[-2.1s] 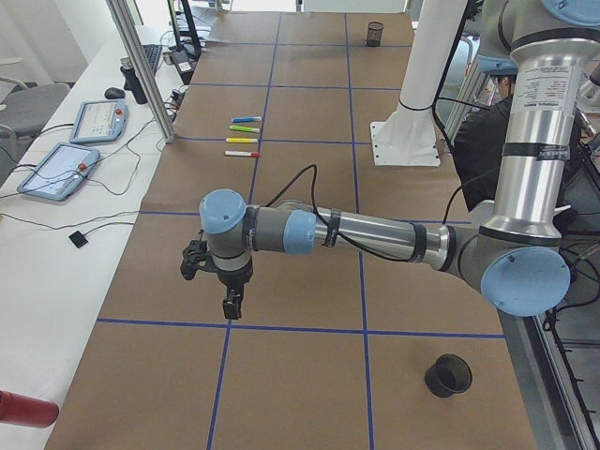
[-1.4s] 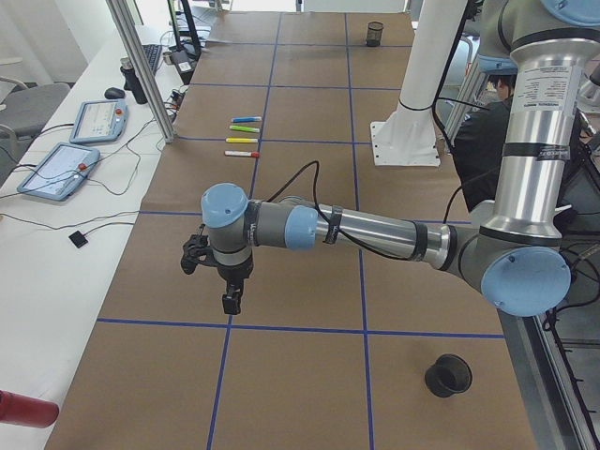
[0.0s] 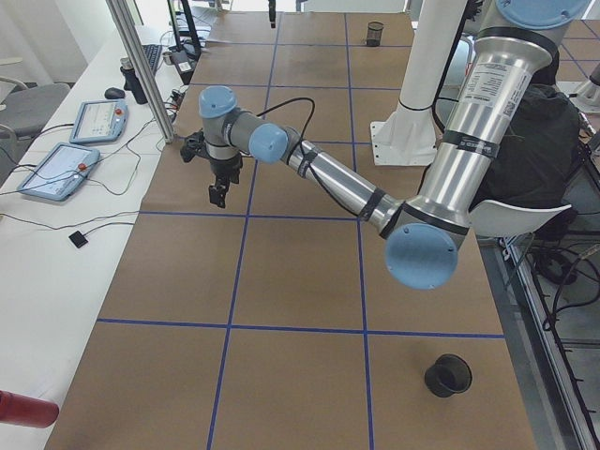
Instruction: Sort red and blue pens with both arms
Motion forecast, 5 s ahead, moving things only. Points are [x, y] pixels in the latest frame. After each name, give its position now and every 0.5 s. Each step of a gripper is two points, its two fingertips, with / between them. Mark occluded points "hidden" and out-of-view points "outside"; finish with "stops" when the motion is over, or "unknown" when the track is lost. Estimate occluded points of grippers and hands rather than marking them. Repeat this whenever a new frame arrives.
robot's left gripper: [222, 206]/[235, 184] [225, 176]/[236, 156] [234, 163]/[242, 147] [234, 156]/[241, 141] [239, 155]/[245, 141] [241, 157]/[247, 143] [240, 160]/[247, 147] [245, 159]/[249, 148] stops
robot's right gripper: [274, 31]/[275, 22] [273, 45]/[273, 35] [276, 58]/[276, 49] [273, 68]/[273, 59] stops

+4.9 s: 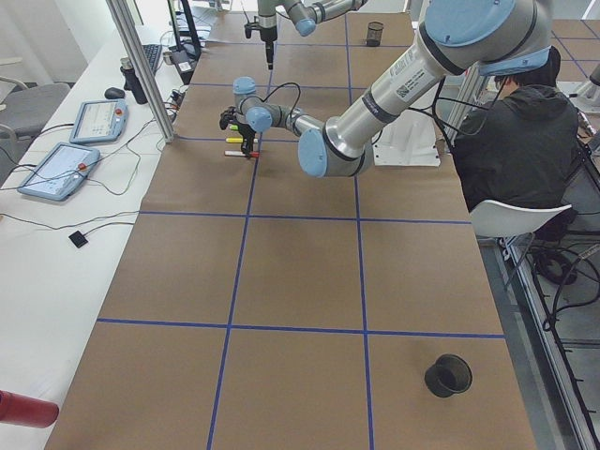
white pen with red cap: [242, 154] [242, 153] [241, 152] [234, 147] [218, 147] [208, 147] [205, 144] [205, 144] [209, 147] [213, 149] [216, 151]
robot's left gripper: [248, 158]/[250, 152] [248, 159]/[250, 153] [249, 158]/[250, 154] [243, 151]/[244, 149] [225, 151]/[226, 148] [214, 150]/[214, 147] [214, 149]/[215, 146] [214, 149]/[215, 146] [216, 149]/[216, 146] [223, 150]/[224, 147] [225, 155]/[225, 152]
robot's right gripper: [271, 72]/[271, 63] [271, 72]/[271, 63] [271, 71]/[271, 63] [270, 71]/[270, 62] [265, 77]/[266, 68] [257, 94]/[258, 85] [253, 109]/[253, 98] [254, 117]/[253, 107] [255, 122]/[255, 114] stops

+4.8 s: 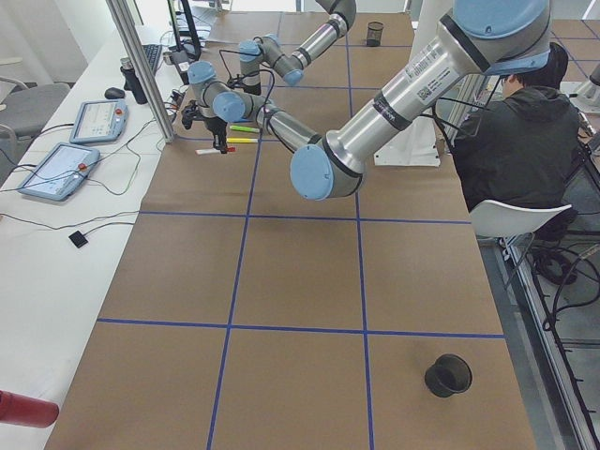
white pen with red cap: [216, 151] [216, 152] [216, 153] [215, 158] [212, 167] [200, 194] [189, 221] [224, 285] [261, 347] [314, 365] [359, 378]
blue pen: [246, 119] hidden hidden hidden hidden hidden [262, 41] [282, 30] [303, 18] [323, 9] [342, 2]
robot's left gripper: [224, 154]/[225, 151] [225, 155]/[226, 152] [225, 156]/[226, 153] [225, 157]/[226, 154] [222, 169]/[222, 165] [209, 188]/[211, 185] [199, 226]/[202, 222] [215, 291]/[218, 286] [284, 359]/[285, 352] [351, 383]/[350, 376] [375, 378]/[373, 371]
robot's right gripper: [255, 123]/[254, 115] [255, 124]/[254, 117] [255, 123]/[255, 120] [252, 120]/[252, 117] [250, 101]/[250, 99] [260, 72]/[259, 69] [272, 44]/[271, 41] [290, 30]/[289, 27] [316, 21]/[315, 18] [334, 11]/[334, 9] [351, 4]/[352, 2]

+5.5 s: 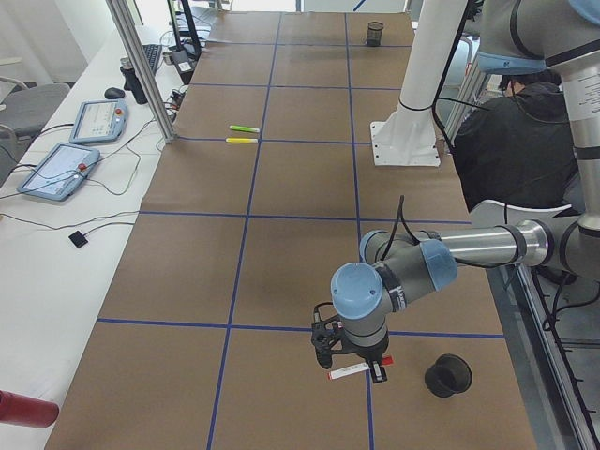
white pen with red cap: [361, 368] [360, 368] [359, 369] [359, 369] [358, 369] [357, 368] [358, 368] [360, 368] [371, 370] [390, 375] hidden
blue pen: [361, 3] [367, 6] [372, 9] [375, 12] [376, 16] [377, 20] [376, 25] [374, 30] stops
robot's left gripper: [375, 368]/[374, 362] [374, 368]/[372, 361] [374, 370]/[373, 363] [373, 369]/[371, 362] [372, 369]/[371, 362] [373, 370]/[371, 363] [372, 369]/[370, 362] [372, 368]/[370, 361] [378, 370]/[376, 363] [404, 373]/[401, 366] [441, 351]/[436, 345]
robot's right gripper: [368, 5]/[368, 3] [377, 5]/[377, 3] [379, 9]/[380, 8] [381, 12]/[382, 11] [383, 15]/[384, 13] [383, 16]/[384, 15] [377, 18]/[383, 14] [364, 20]/[370, 15] [339, 19]/[343, 10] [308, 15]/[314, 6] [294, 19]/[301, 12]

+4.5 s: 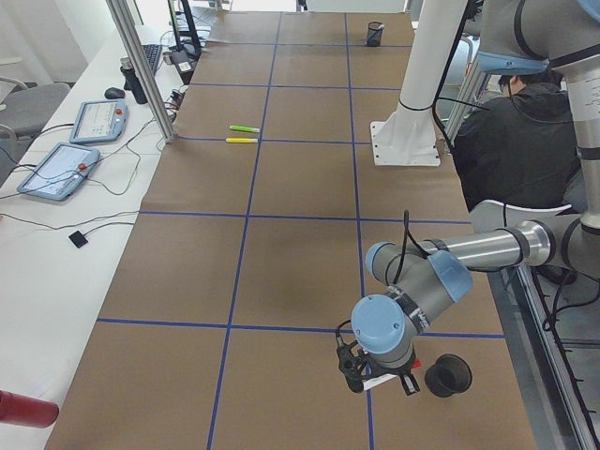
white pen with red cap: [391, 375] hidden hidden hidden hidden hidden hidden hidden [452, 372] stops
robot's left gripper: [405, 373]/[402, 366] [442, 349]/[437, 344] [458, 330]/[451, 326] [458, 328]/[451, 325] [458, 329]/[451, 327] [457, 333]/[451, 332] [458, 339]/[451, 337] [455, 347]/[429, 340] [422, 363]/[386, 345] [352, 389]/[326, 354] [276, 370]/[265, 330]
robot's right gripper: [307, 15]/[313, 6] [294, 19]/[300, 12] [292, 23]/[298, 16] [292, 23]/[298, 16] [291, 23]/[297, 16] [291, 22]/[297, 15] [291, 22]/[297, 16] [291, 22]/[297, 15] [290, 21]/[296, 14] [289, 22]/[293, 16] [285, 26]/[289, 19]

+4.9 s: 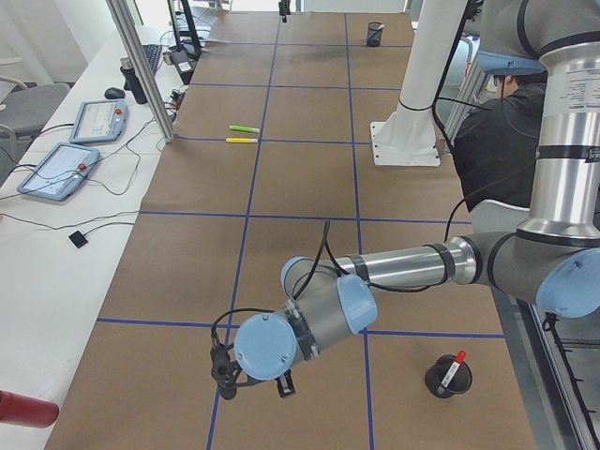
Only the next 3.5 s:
robot's left gripper: [285, 378]/[272, 337] [240, 329]/[235, 293] [227, 306]/[227, 271] [230, 310]/[231, 276] [238, 323]/[240, 290] [242, 325]/[243, 291] stops
robot's right gripper: [286, 27]/[289, 20] [284, 25]/[287, 18] [287, 22]/[290, 15] [291, 13]/[295, 5] [296, 13]/[300, 5] stops

